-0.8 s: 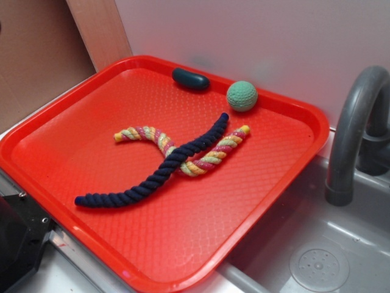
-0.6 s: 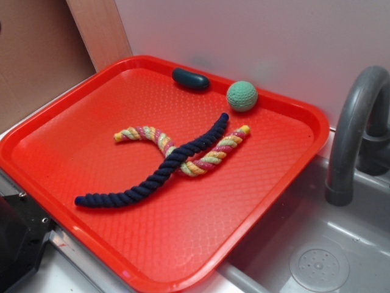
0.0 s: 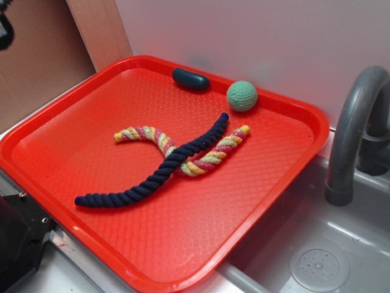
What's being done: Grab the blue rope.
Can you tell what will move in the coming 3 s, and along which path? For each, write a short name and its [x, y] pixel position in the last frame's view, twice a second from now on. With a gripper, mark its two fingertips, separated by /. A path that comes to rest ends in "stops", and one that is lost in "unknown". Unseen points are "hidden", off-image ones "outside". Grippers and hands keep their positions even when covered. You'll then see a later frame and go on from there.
dark blue rope: [165, 170] [165, 170] [165, 170] [165, 170] [165, 170] [163, 172] [153, 154]
robot's right gripper: outside/[7, 40] [31, 49]/[42, 67] [81, 104]/[104, 122] [122, 147]/[150, 170] [137, 167]/[165, 190] [147, 183]/[169, 204] [147, 181]/[160, 194]

